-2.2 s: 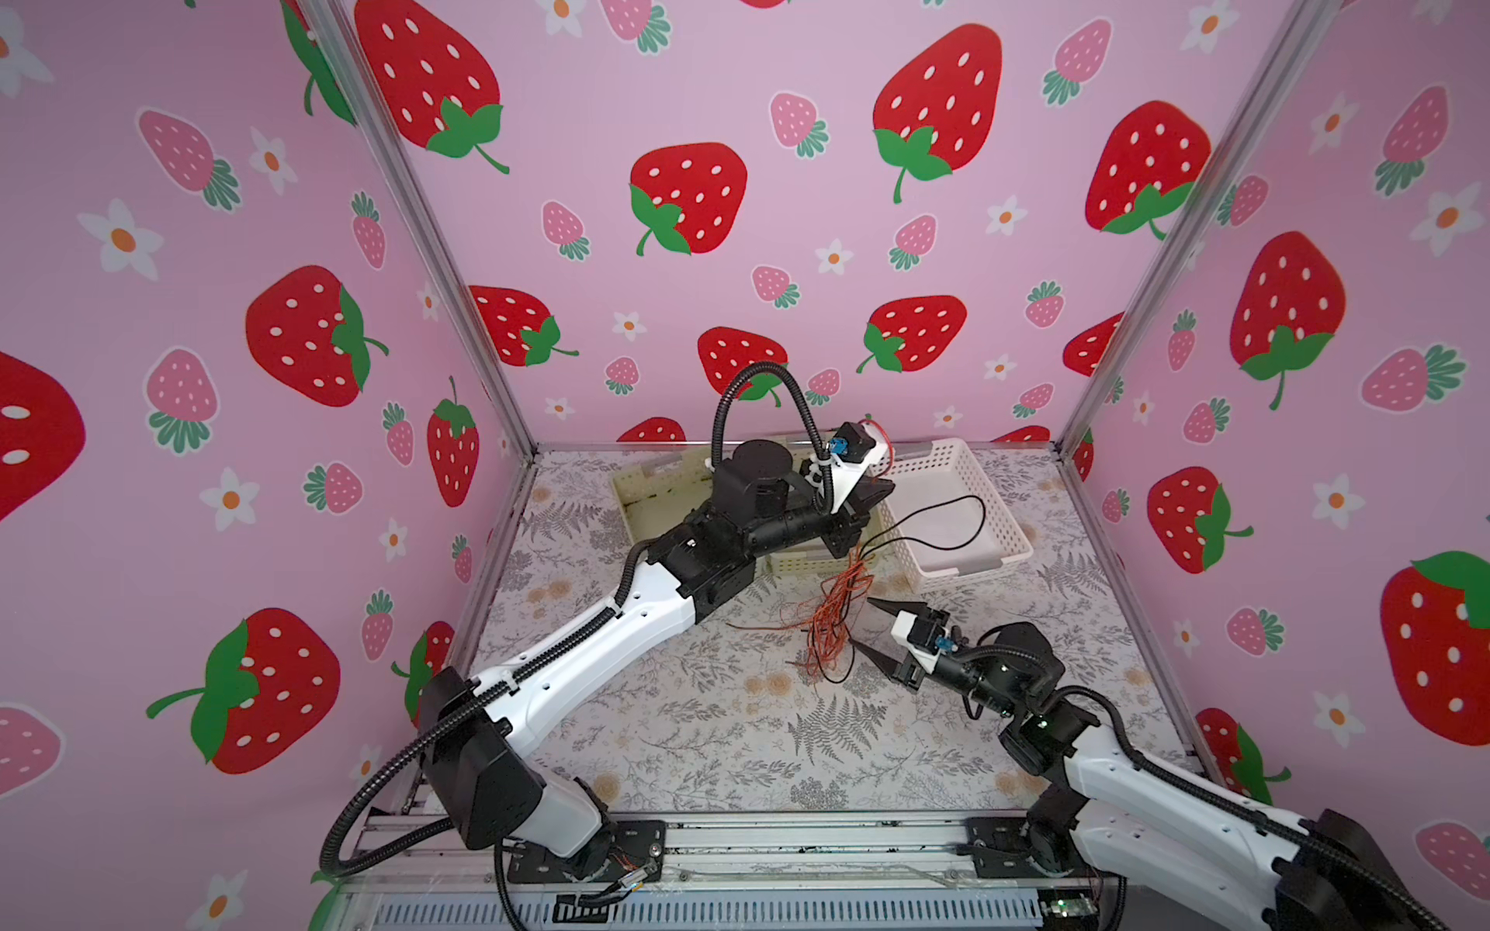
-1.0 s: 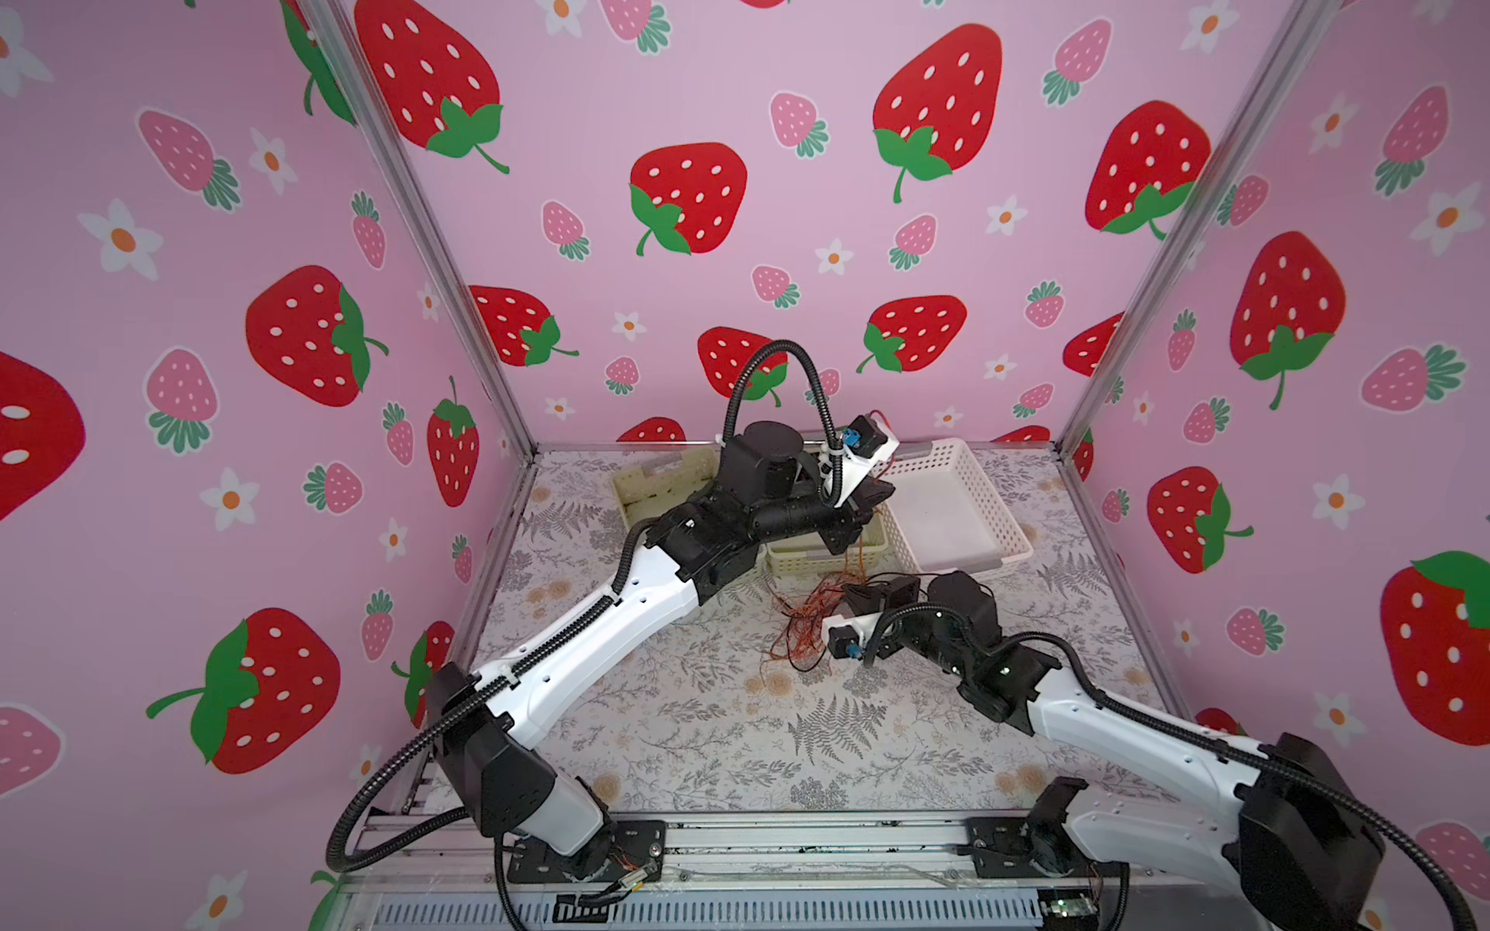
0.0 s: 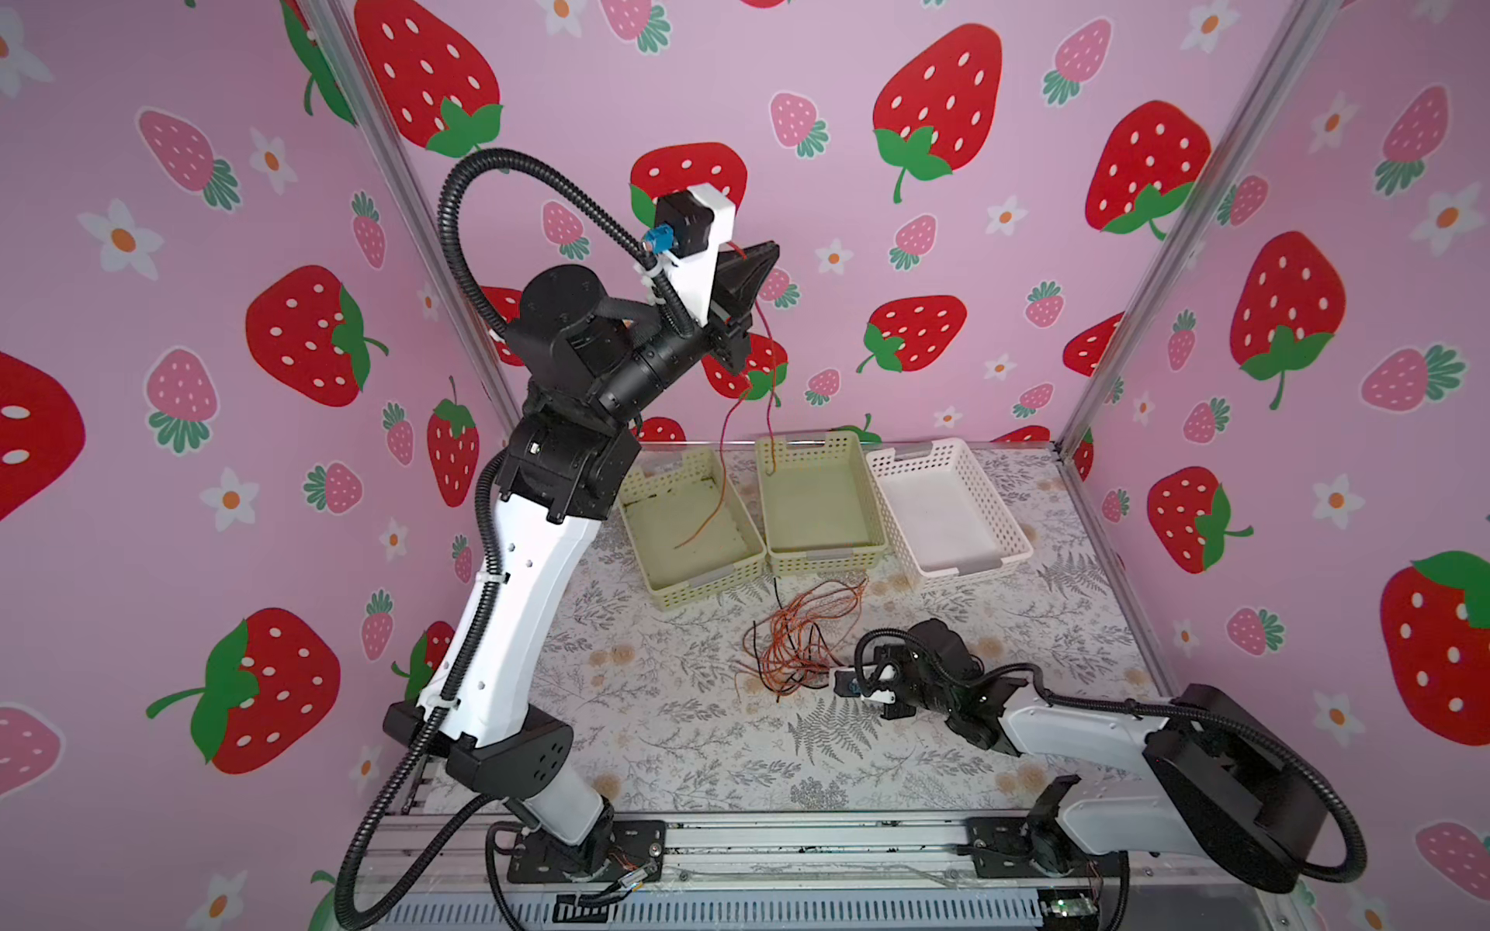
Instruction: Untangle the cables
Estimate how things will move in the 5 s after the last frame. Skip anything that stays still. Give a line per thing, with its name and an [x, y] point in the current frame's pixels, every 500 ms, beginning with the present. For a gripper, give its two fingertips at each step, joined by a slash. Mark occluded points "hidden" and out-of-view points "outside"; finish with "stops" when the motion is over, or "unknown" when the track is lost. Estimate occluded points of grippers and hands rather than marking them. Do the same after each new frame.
red cable: [740, 414] [710, 426] [680, 453] [671, 494] stops
left gripper: [778, 247]/[773, 256] [719, 257]/[716, 266] [692, 305]/[690, 315] [688, 405]/[685, 414] [689, 464]/[687, 478] [693, 484]/[692, 506] [698, 498]/[697, 527] [710, 488]/[703, 523] [760, 540]/[747, 573] [816, 602]/[800, 628] [839, 611]/[822, 632]
right gripper: [841, 670]/[838, 682] [839, 667]/[836, 680] [837, 661]/[834, 677] [839, 650]/[838, 667] [845, 640]/[845, 657] [853, 632]/[851, 650] [859, 625]/[857, 644] [861, 619]/[860, 638] [863, 624]/[861, 642] [861, 637]/[860, 654] [858, 644]/[858, 658]

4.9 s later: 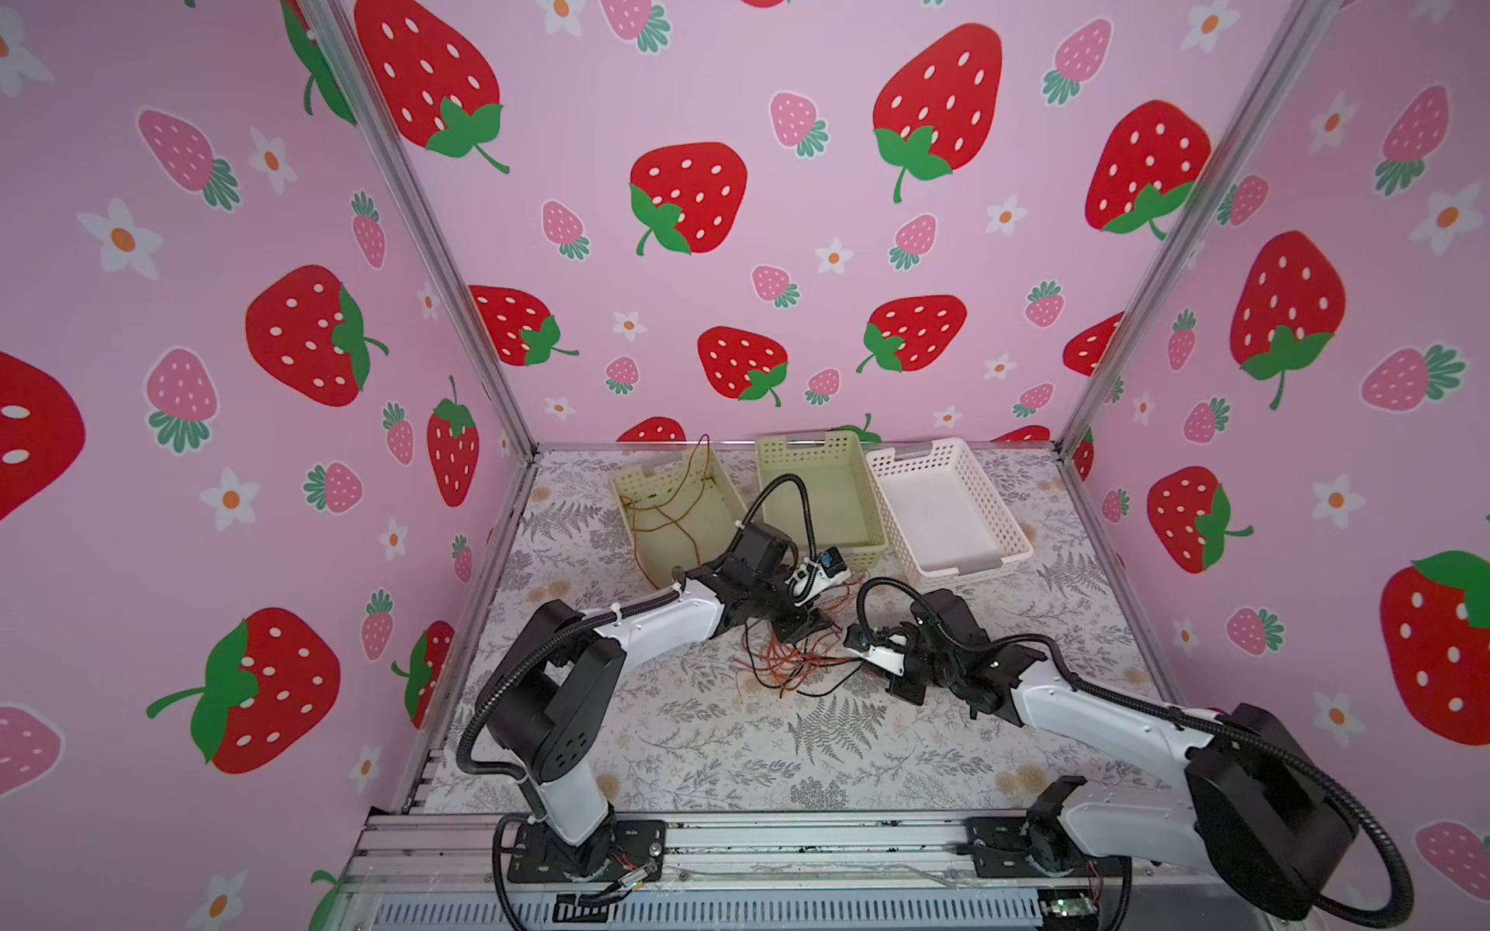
red cable: [808, 635] [811, 627] [813, 619] [817, 611] [823, 601] [837, 566] [851, 495] [797, 457] [715, 461] [693, 472] [671, 478]
black cable: [854, 661] [854, 641] [854, 622] [854, 611] [854, 615] [860, 633] [872, 666] stops
left gripper: [838, 614]/[822, 635] [841, 597]/[821, 618] [844, 579]/[820, 601] [851, 555]/[829, 576] [865, 524]/[852, 537] [875, 479]/[868, 488] [863, 416]/[857, 425] [780, 373]/[775, 383] [705, 368]/[702, 379] [676, 406]/[673, 415] [656, 408]/[653, 418]
right gripper: [857, 649]/[857, 663] [865, 621]/[865, 636] [873, 592]/[873, 610] [879, 571]/[875, 594] [881, 562]/[870, 594] [871, 564]/[856, 597] [850, 577]/[838, 603] [861, 569]/[846, 607] stops

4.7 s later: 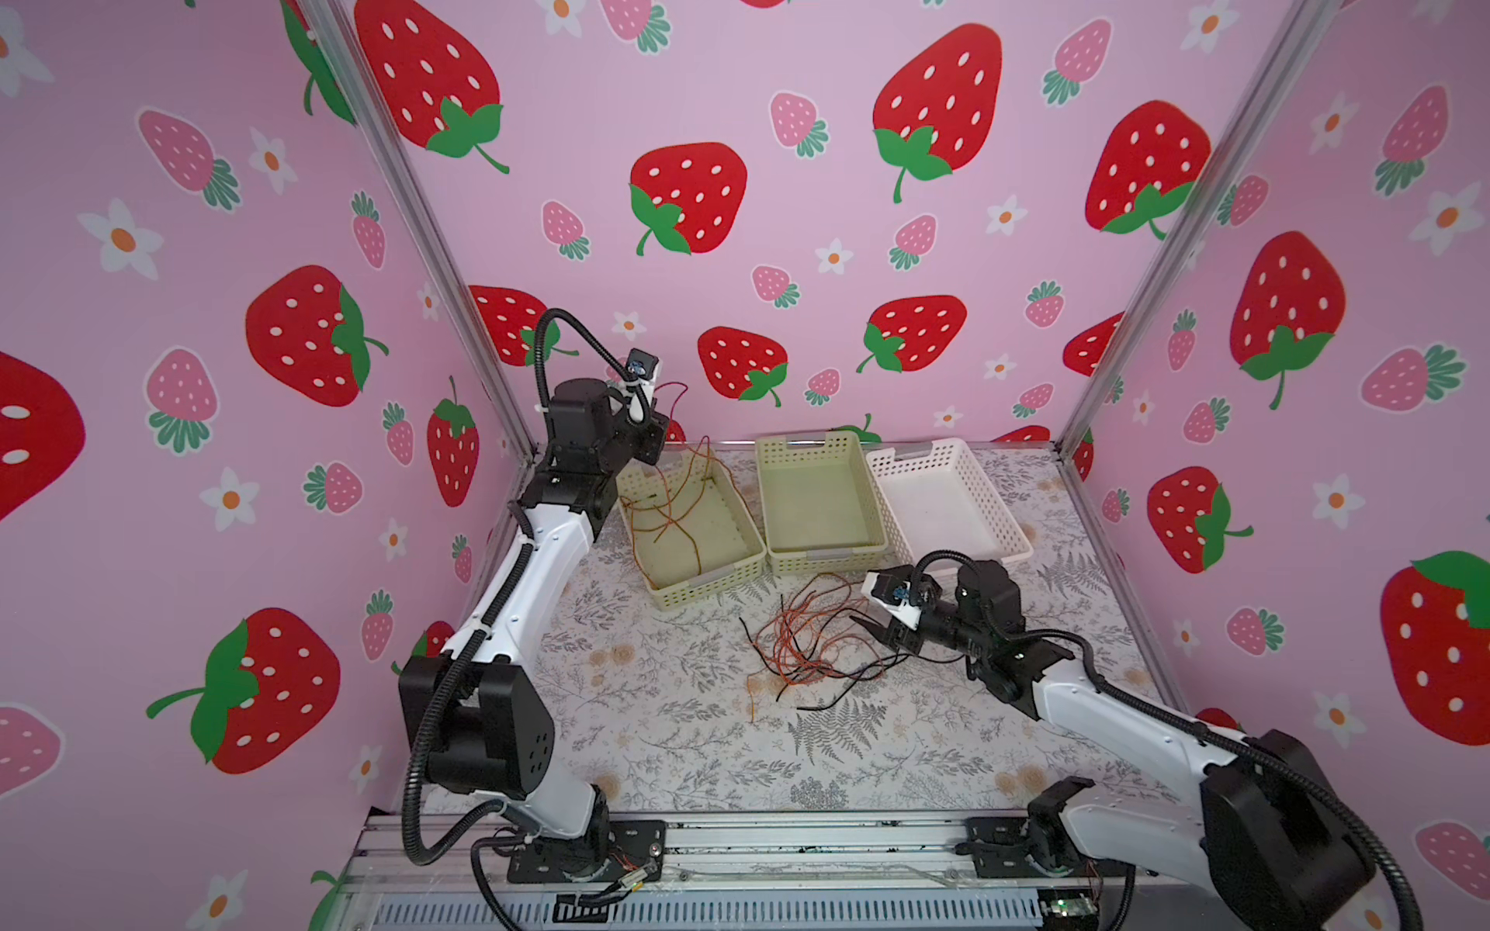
red cable: [682, 479] [663, 477] [669, 500] [672, 519] stops
black cable: [815, 652] [815, 652] [815, 652] [815, 652] [815, 652] [823, 649] [843, 634] [848, 627] [856, 615] [866, 584] [853, 567]
black cable: [878, 668] [878, 668] [878, 668] [878, 668] [879, 670] [883, 663] [880, 644] [880, 638] [880, 642] [880, 658] [882, 659]
left gripper: [668, 419]/[666, 428] [647, 400]/[645, 412] [660, 448]/[657, 471] [684, 494]/[677, 527] [754, 530]/[734, 568] [810, 599]/[786, 629] [843, 623]/[813, 647] [874, 586]/[836, 610] [884, 562]/[871, 573] [887, 504]/[880, 514] [876, 474]/[869, 484]
right gripper: [864, 577]/[850, 617] [859, 582]/[847, 619] [859, 590]/[853, 623] [858, 597]/[858, 627] [854, 603]/[862, 631] [869, 594]/[879, 627] [887, 574]/[896, 607] [885, 566]/[891, 590] [885, 555]/[883, 582] [880, 584]/[865, 617] [893, 569]/[864, 621]

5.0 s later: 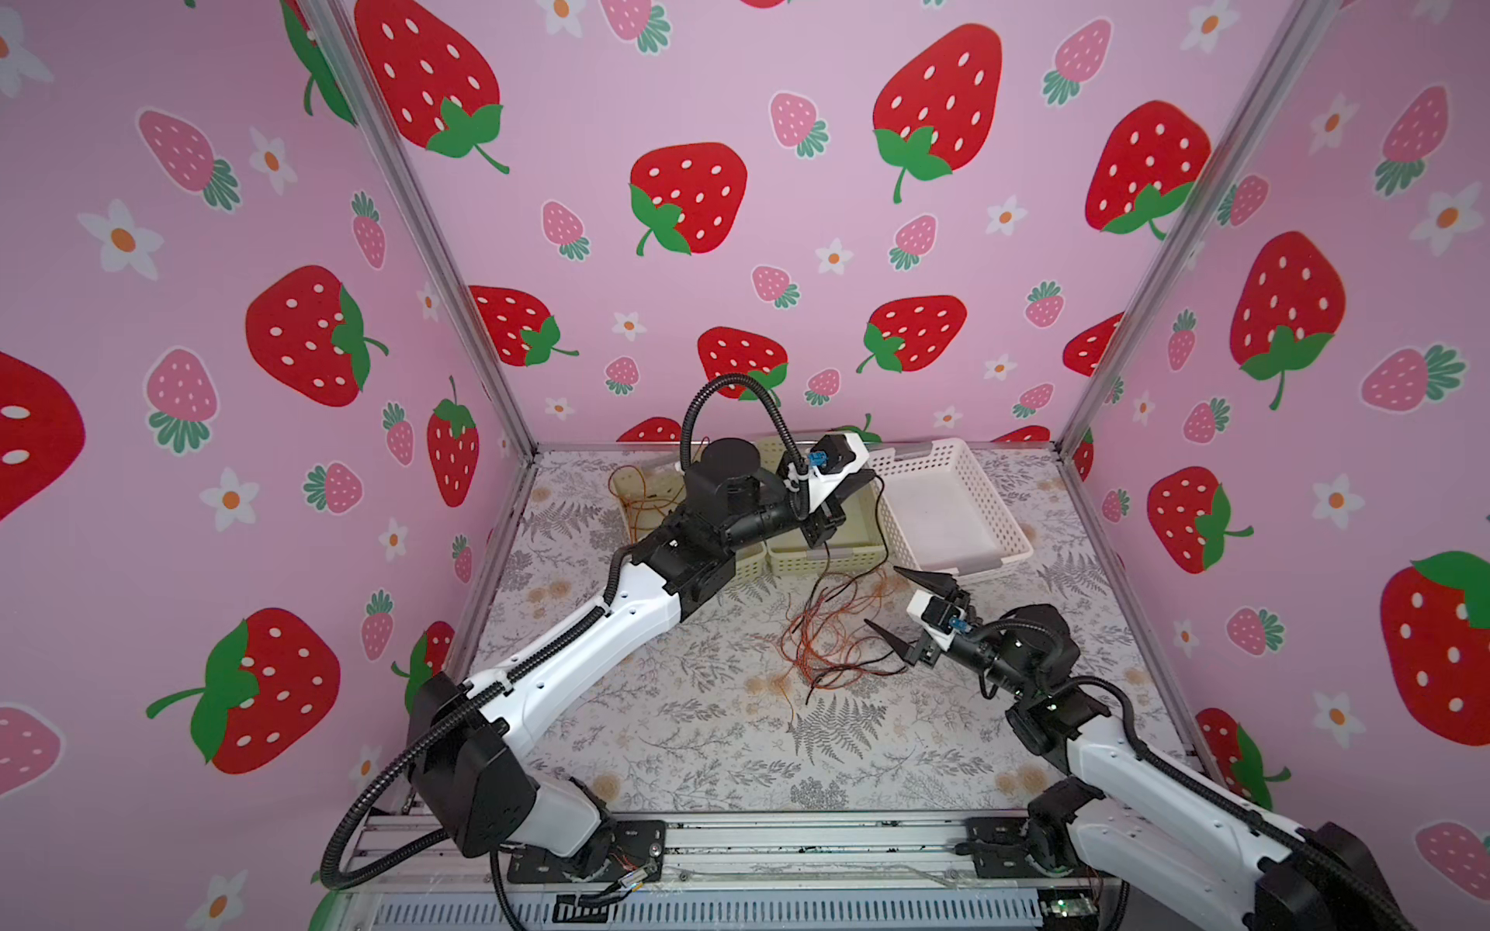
black cable: [852, 566] [856, 574] [857, 571] [829, 484] [816, 478] [815, 508] stops
left gripper: [875, 472]/[868, 482] [884, 493]/[877, 500] [898, 487]/[852, 531] [829, 449]/[798, 493] [783, 486]/[755, 539] [769, 515]/[743, 563] [783, 562]/[752, 599] [850, 646]/[818, 667] [866, 642]/[839, 662] [874, 640]/[849, 658] [871, 637]/[847, 653]
right gripper: [894, 568]/[864, 621] [880, 529]/[847, 595] [845, 526]/[834, 544] [836, 452]/[831, 461] [820, 454]/[820, 465] [813, 486]/[825, 510] [824, 485]/[839, 514] [861, 513]/[878, 548] [907, 573]/[914, 605] [928, 608]/[928, 634] [922, 594]/[925, 622]

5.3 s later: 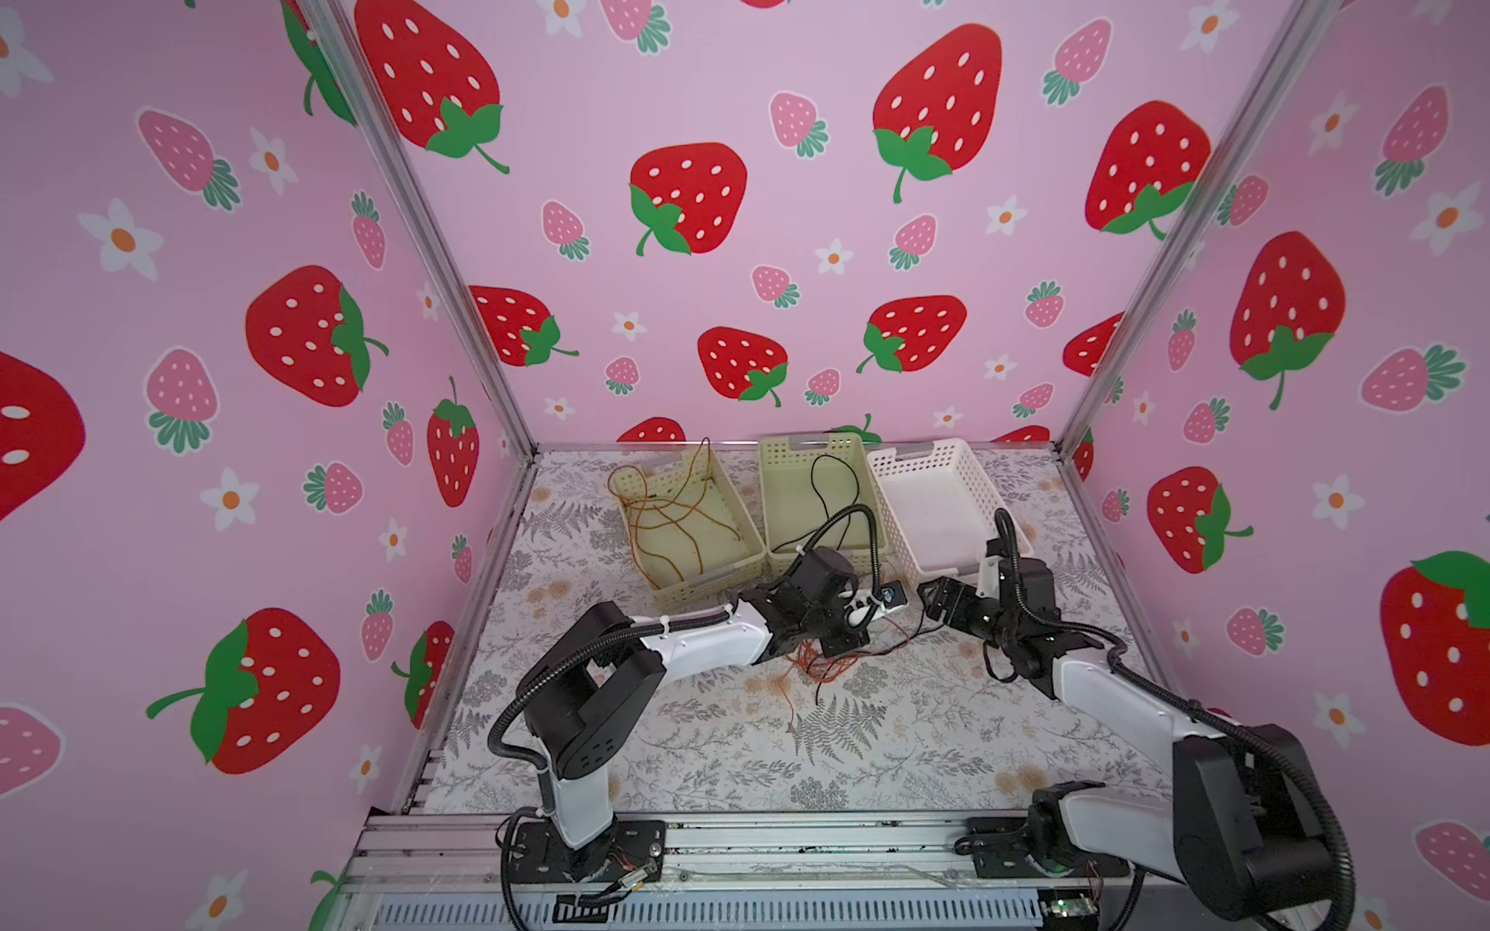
black cable: [887, 640] [889, 637] [887, 632] [891, 631] [905, 625] [927, 628] [955, 628] [996, 589] [967, 489] [851, 436] [824, 482]
orange cable: [831, 640] [831, 640] [829, 638] [831, 638] [835, 632] [823, 619] [809, 608] [804, 621] [809, 657] [814, 648] [812, 645]
left gripper: [871, 635]/[847, 652] [878, 635]/[855, 648] [880, 624]/[862, 636] [886, 623]/[869, 635] [876, 611]/[861, 622] [830, 592]/[818, 605] [788, 581]/[778, 595] [799, 603]/[785, 623] [831, 632]/[805, 665] [818, 621]/[790, 656] [764, 601]/[747, 645]
right gripper: [920, 587]/[927, 614] [906, 612]/[918, 628] [914, 606]/[925, 625] [917, 613]/[928, 629] [930, 613]/[940, 627] [956, 611]/[963, 624] [989, 603]/[993, 615] [1030, 553]/[1031, 567] [991, 448]/[995, 460] [877, 390]/[881, 401] [833, 454]/[839, 465]

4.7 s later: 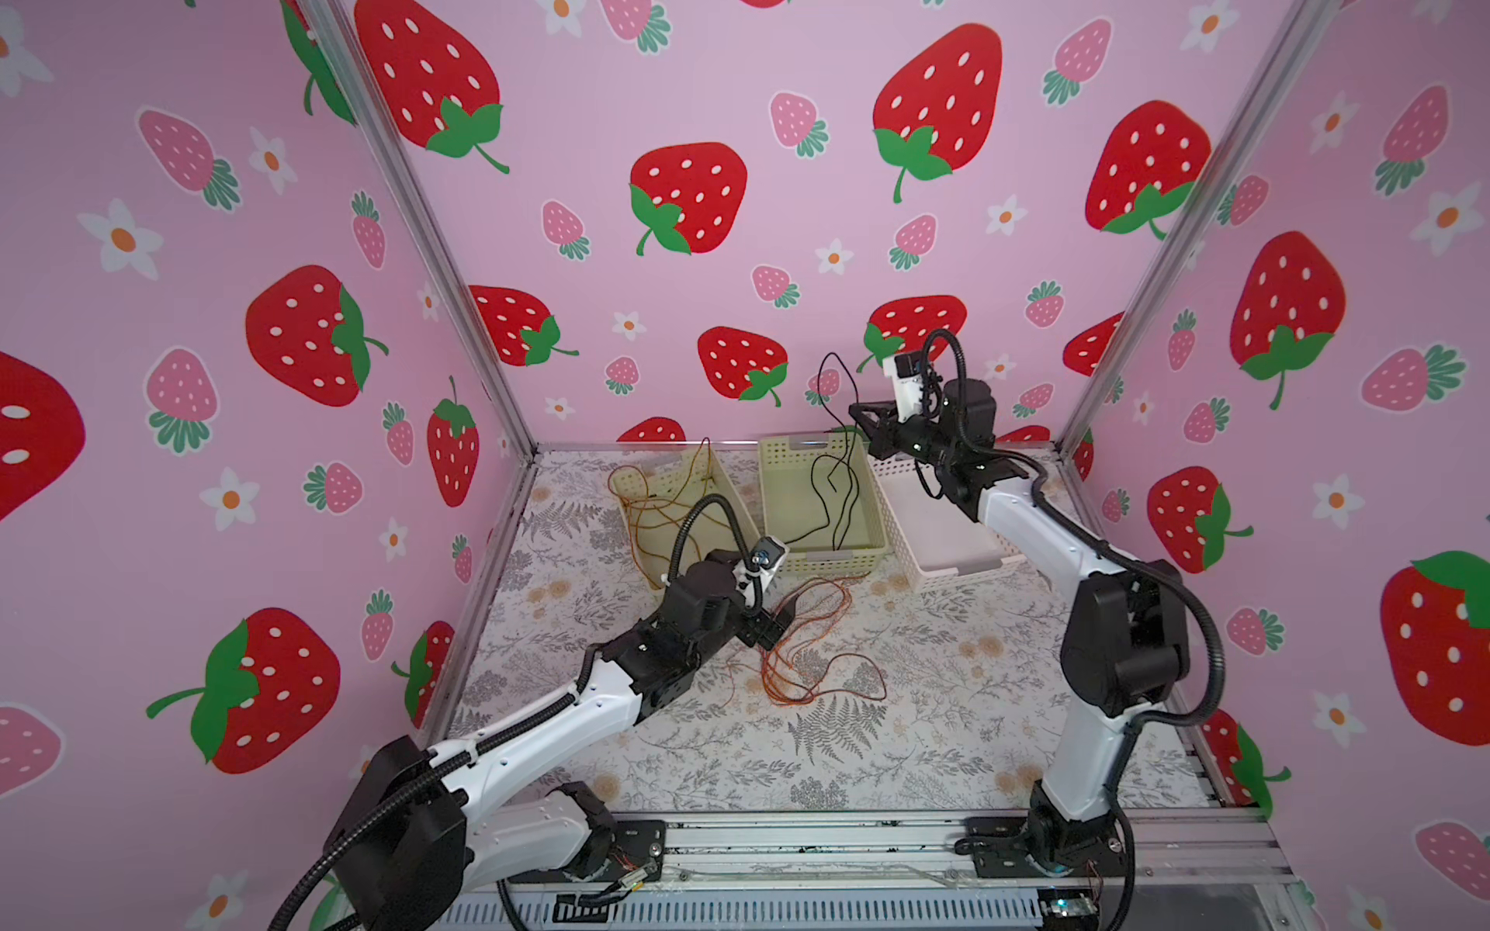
black cable: [838, 454] [817, 496] [817, 477] stops
orange cable: [812, 645] [812, 645] [812, 645] [812, 645] [812, 645] [804, 646] [806, 645] [798, 645] [784, 650] stops
left gripper: [796, 607]/[773, 645] [747, 598]/[733, 645] [747, 614]/[733, 659] [762, 614]/[750, 653] [766, 616]/[758, 648] [771, 605]/[761, 630] [778, 582]/[766, 600] [790, 543]/[769, 574] [810, 487]/[772, 549] [810, 469]/[766, 544] [778, 459]/[736, 540]
right gripper: [850, 407]/[854, 417] [824, 477]/[831, 489] [841, 472]/[843, 498] [833, 463]/[841, 493] [845, 495]/[858, 527] [836, 559]/[865, 591] [802, 565]/[823, 588] [800, 549]/[823, 575] [832, 553]/[861, 591] [865, 544]/[895, 604] [892, 512]/[915, 582]

